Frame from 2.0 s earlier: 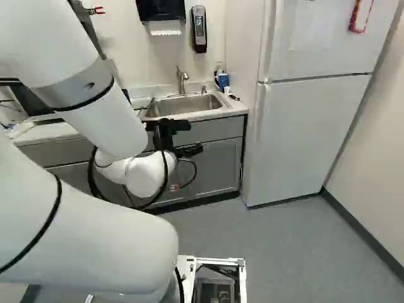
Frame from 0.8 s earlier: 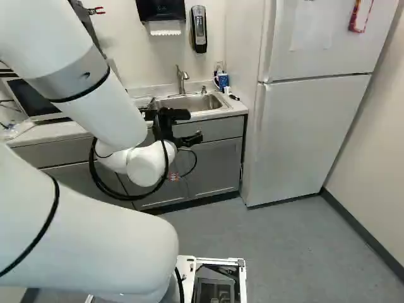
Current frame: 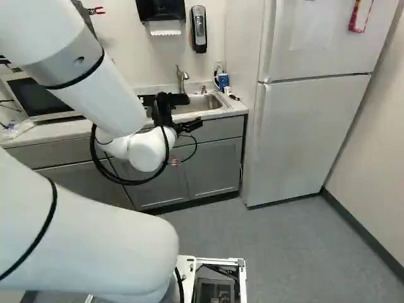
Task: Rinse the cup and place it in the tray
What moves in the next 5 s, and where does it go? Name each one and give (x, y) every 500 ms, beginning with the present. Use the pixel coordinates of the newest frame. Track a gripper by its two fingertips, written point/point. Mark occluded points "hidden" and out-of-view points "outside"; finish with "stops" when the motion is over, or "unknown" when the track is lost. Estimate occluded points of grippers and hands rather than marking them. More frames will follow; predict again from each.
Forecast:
black robot gripper: (164, 123)/(201, 121) (163, 114)/(201, 112) (163, 106)/(201, 104) (163, 100)/(201, 98) (162, 94)/(201, 93) (162, 88)/(201, 86) (162, 83)/(201, 81) (162, 78)/(200, 76) (161, 71)/(200, 70) (161, 65)/(200, 64) (160, 59)/(200, 58)

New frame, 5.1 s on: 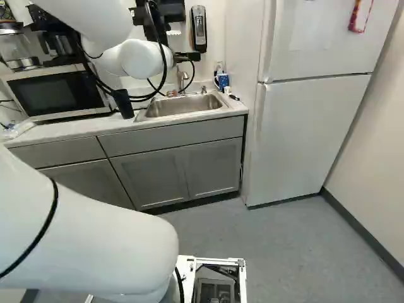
dark blue cup: (124, 104) (124, 104) (122, 105) (117, 107) (112, 109) (111, 111) (126, 109) (135, 109) (143, 109) (147, 109) (144, 109)
metal faucet handle: (178, 69) (178, 69) (178, 69) (176, 70) (175, 70) (178, 70) (196, 69) (210, 69) (223, 70) (230, 70) (228, 70)

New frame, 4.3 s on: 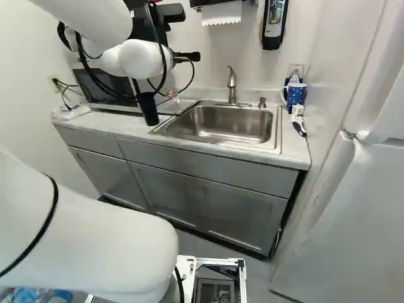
dark blue cup: (148, 109) (145, 109) (142, 110) stops
black robot gripper: (160, 57)/(199, 57) (161, 57)/(200, 57) (162, 57)/(201, 56) (167, 57)/(204, 57) (179, 60)/(212, 60) (189, 64)/(218, 65) (194, 66)/(221, 68) (197, 67)/(224, 68) (200, 64)/(226, 66) (201, 60)/(227, 62) (202, 57)/(227, 58)

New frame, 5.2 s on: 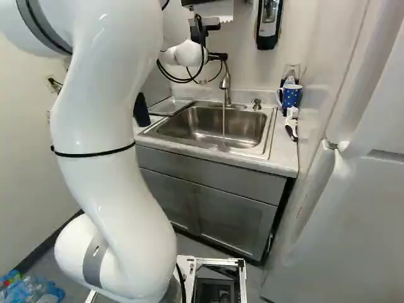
black robot gripper: (202, 56)/(227, 57) (205, 56)/(232, 57) (207, 57)/(236, 58) (208, 62)/(239, 63) (208, 67)/(241, 69) (207, 77)/(243, 78) (205, 93)/(241, 95) (204, 103)/(241, 104) (201, 103)/(238, 105) (192, 103)/(229, 104) (181, 103)/(218, 103)

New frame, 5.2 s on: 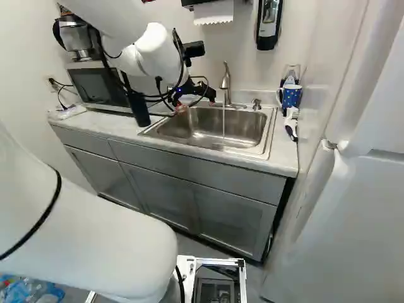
black robot gripper: (176, 103)/(213, 103) (165, 103)/(202, 103) (154, 103)/(190, 103) (143, 104)/(179, 103) (133, 105)/(169, 104) (129, 104)/(163, 103) (126, 104)/(159, 102) (125, 103)/(158, 102) (126, 102)/(157, 100) stops

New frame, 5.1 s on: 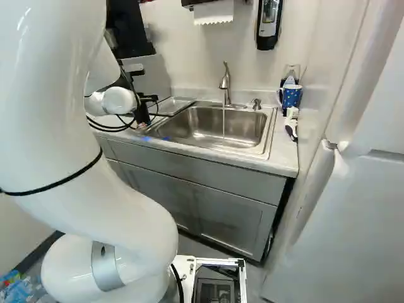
dark blue cup: (140, 110) (140, 110) (140, 110) (140, 110) (140, 110) (141, 107) (146, 103) (156, 101) (166, 100) (176, 99) (187, 102)
black robot gripper: (128, 99)/(157, 98) (128, 100)/(157, 99) (129, 103)/(158, 102) (131, 106)/(159, 105) (133, 106)/(153, 105) (133, 103)/(152, 102) (137, 99)/(157, 99) (147, 97)/(168, 97) (157, 95)/(178, 95) (167, 93)/(189, 94) (178, 96)/(199, 97)

